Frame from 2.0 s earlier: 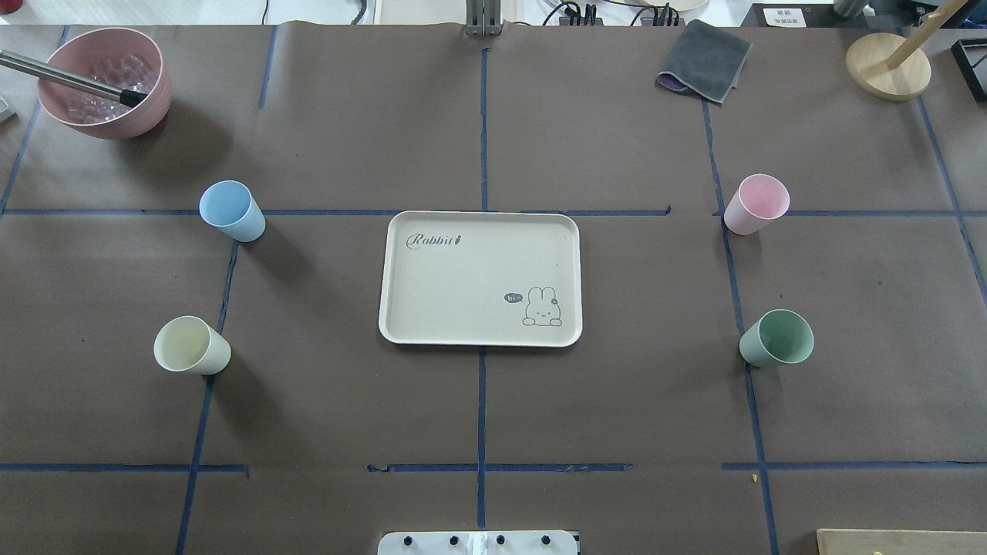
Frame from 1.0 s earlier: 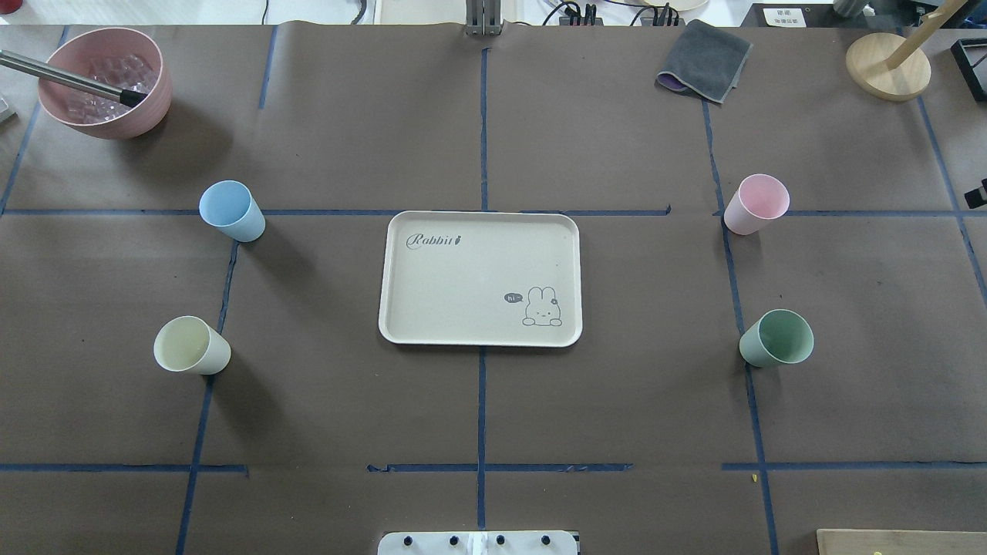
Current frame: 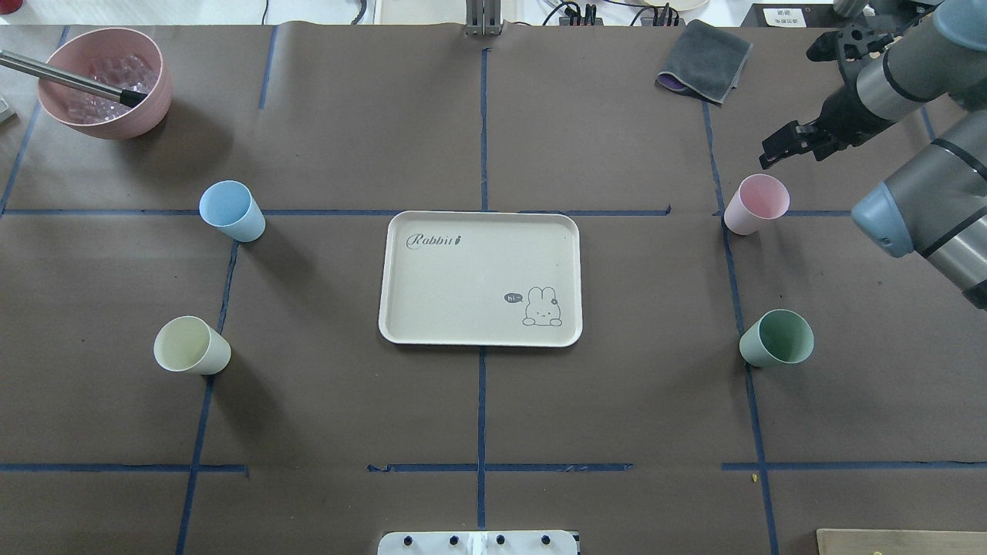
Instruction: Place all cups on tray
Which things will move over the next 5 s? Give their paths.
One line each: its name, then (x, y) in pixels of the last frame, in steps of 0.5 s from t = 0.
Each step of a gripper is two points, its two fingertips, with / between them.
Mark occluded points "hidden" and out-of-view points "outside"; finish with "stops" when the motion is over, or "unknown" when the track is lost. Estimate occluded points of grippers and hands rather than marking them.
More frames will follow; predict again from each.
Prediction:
pink cup: (756, 204) (756, 204) (756, 204) (729, 202) (628, 206) (562, 216) (557, 228) stops
robot's left gripper: outside outside outside outside outside outside outside outside outside (20, 253)/(80, 253) (104, 307)/(166, 298)
robot's right gripper: (765, 165)/(815, 157) (760, 186)/(808, 178) (765, 198)/(804, 191) (752, 199)/(755, 199) (645, 206)/(647, 206) (580, 221)/(581, 221) (578, 232)/(580, 233) (572, 215)/(606, 222) (666, 165)/(722, 167) (811, 163)/(862, 153) (856, 179)/(905, 164)

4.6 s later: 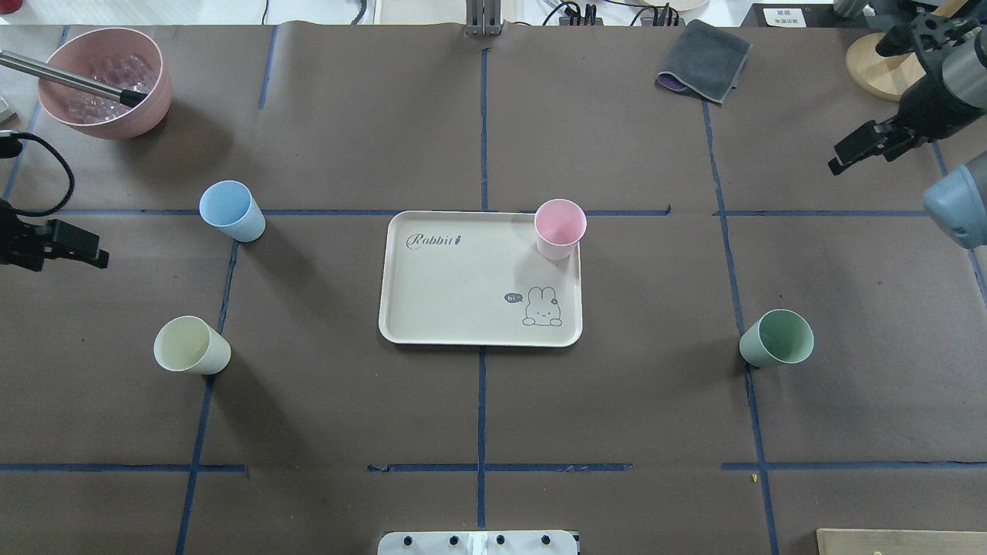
pale yellow cup: (191, 345) (191, 345) (191, 345) (194, 345) (215, 331) (311, 307) (390, 297) (411, 294) stops
robot's left gripper: (41, 264)/(102, 262) (113, 315)/(175, 306) (135, 348)/(196, 339) (151, 355)/(182, 350) (179, 340)/(181, 340) (286, 315)/(288, 315) (376, 312)/(378, 311) (388, 307)/(390, 307) (367, 309)/(392, 298) (249, 296)/(314, 279) (182, 288)/(251, 277)
robot's right gripper: (830, 169)/(881, 156) (857, 180)/(906, 165) (857, 180)/(907, 165) (855, 179)/(904, 164) (854, 178)/(903, 163) (855, 179)/(904, 163) (855, 181)/(904, 166) (857, 183)/(907, 168) (860, 185)/(910, 171) (877, 227)/(933, 218) (832, 297)/(889, 294)

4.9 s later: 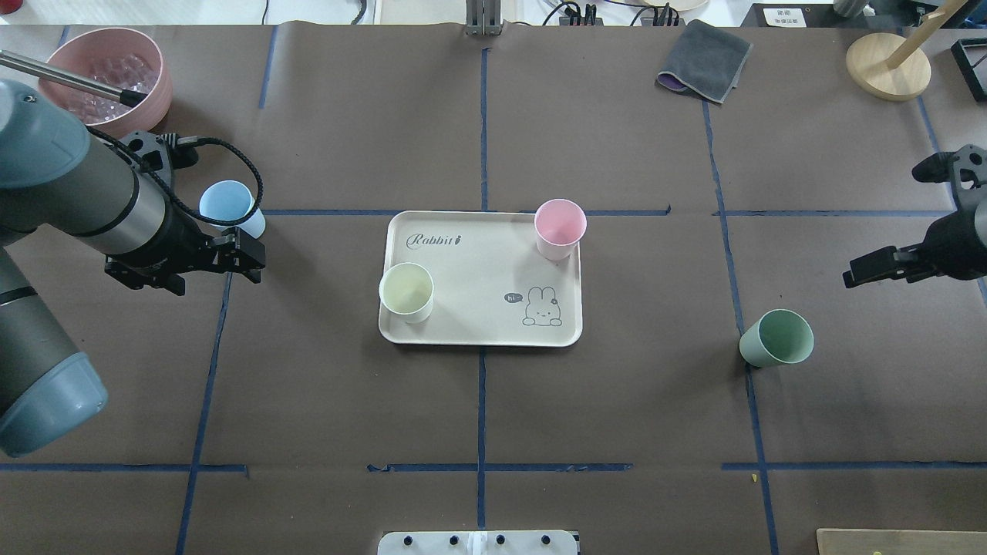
green cup: (777, 338) (777, 338) (776, 338) (732, 323) (647, 308) (593, 303) (568, 303) (554, 302) stops
robot's left gripper: (187, 288)/(256, 277) (180, 287)/(249, 277) (181, 288)/(250, 278) (181, 289)/(250, 278) (182, 289)/(251, 278) (183, 289)/(252, 278) (183, 289)/(252, 278) (183, 290)/(251, 279) (163, 266)/(231, 260) (152, 232)/(216, 226) (175, 217)/(225, 206)
robot's right gripper: (846, 282)/(903, 277) (797, 324)/(854, 322) (791, 341)/(825, 339) (768, 330)/(772, 329) (664, 310)/(666, 310) (577, 300)/(579, 301) (570, 304)/(572, 305) (556, 281)/(600, 292) (621, 226)/(681, 233) (707, 209)/(765, 206) (718, 210)/(776, 206)

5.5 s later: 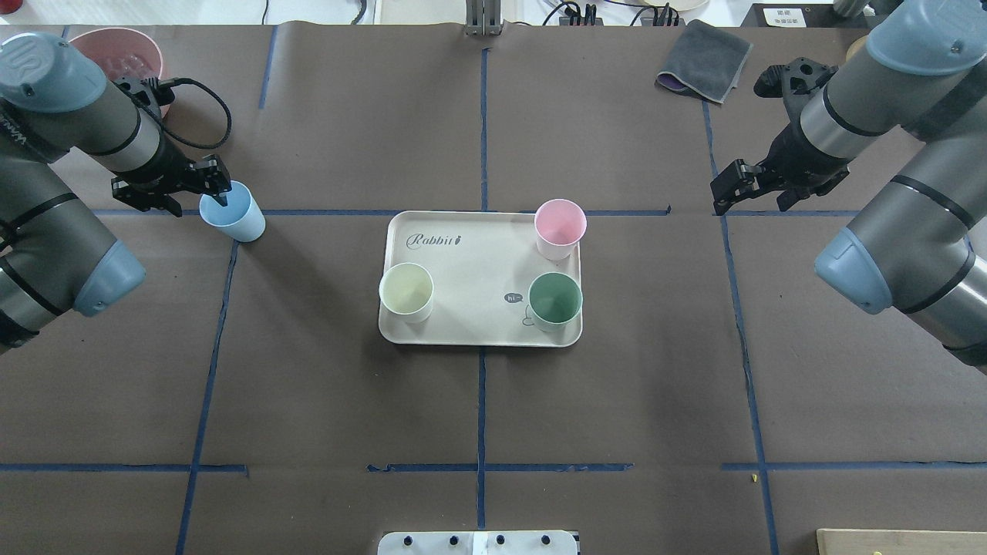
blue cup: (231, 210) (241, 203) (274, 201) (369, 210) (405, 221) (413, 226) stops
robot's left gripper: (182, 213)/(223, 203) (204, 213)/(213, 211) (241, 198)/(243, 197) (342, 214)/(344, 213) (387, 231)/(388, 231) (370, 235)/(400, 221) (242, 213)/(303, 200) (39, 169)/(102, 179) outside outside outside
robot's right gripper: (719, 210)/(777, 206) (719, 211)/(777, 207) (720, 211)/(778, 207) (723, 213)/(781, 209) (725, 215)/(783, 211) (724, 215)/(783, 211) (752, 218)/(810, 211) (875, 219)/(931, 204) outside outside outside

